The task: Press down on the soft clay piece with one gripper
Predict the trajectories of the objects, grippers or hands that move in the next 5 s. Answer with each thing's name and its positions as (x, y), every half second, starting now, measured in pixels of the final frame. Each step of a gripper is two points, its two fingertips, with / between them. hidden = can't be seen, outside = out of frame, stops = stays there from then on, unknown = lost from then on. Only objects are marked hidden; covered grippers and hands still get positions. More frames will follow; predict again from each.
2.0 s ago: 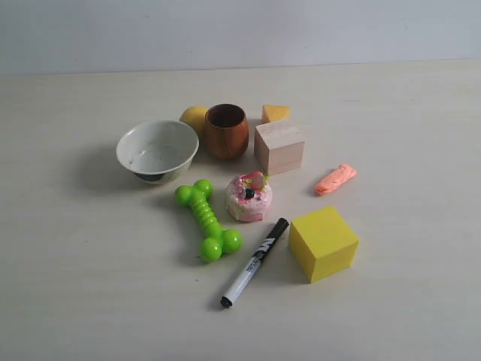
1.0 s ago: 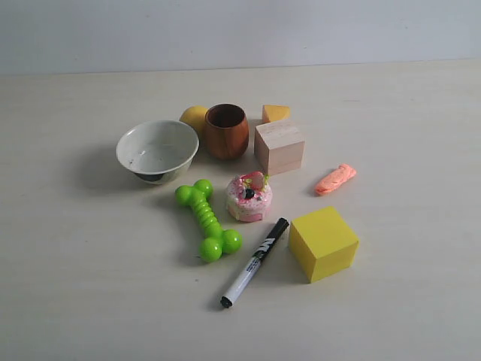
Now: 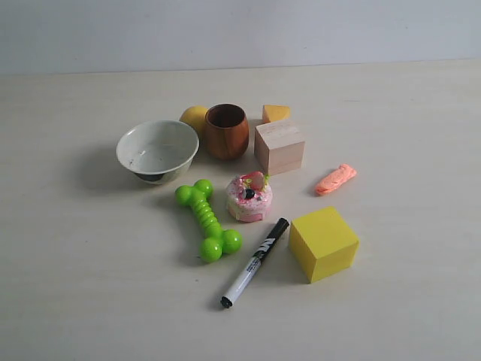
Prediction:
robot's right gripper: outside outside (405, 23)/(406, 23) (369, 100)/(370, 100) (362, 91)/(362, 91) (356, 94)/(356, 94) (346, 145)/(346, 145) (344, 147)/(344, 147) (345, 153)/(345, 153) (338, 168)/(338, 168) (334, 171)/(334, 171)

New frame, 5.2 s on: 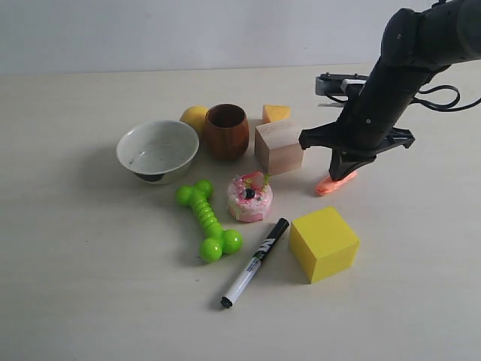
robot's right gripper: (334, 174)/(334, 174) (334, 181)/(335, 181) (336, 188)/(336, 188) (338, 191)/(338, 191) (338, 194)/(338, 194) (337, 195)/(337, 195) (336, 196)/(337, 196) (336, 197)/(336, 197) (336, 197)/(336, 197) (336, 194)/(336, 194) (335, 187)/(335, 187)

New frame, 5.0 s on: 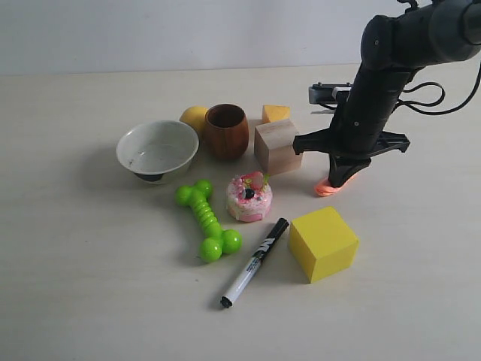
robot's right gripper: (335, 187)/(335, 187) (335, 182)/(336, 182) (336, 174)/(336, 174) (347, 167)/(348, 167) (389, 63)/(390, 63) outside outside outside outside outside outside

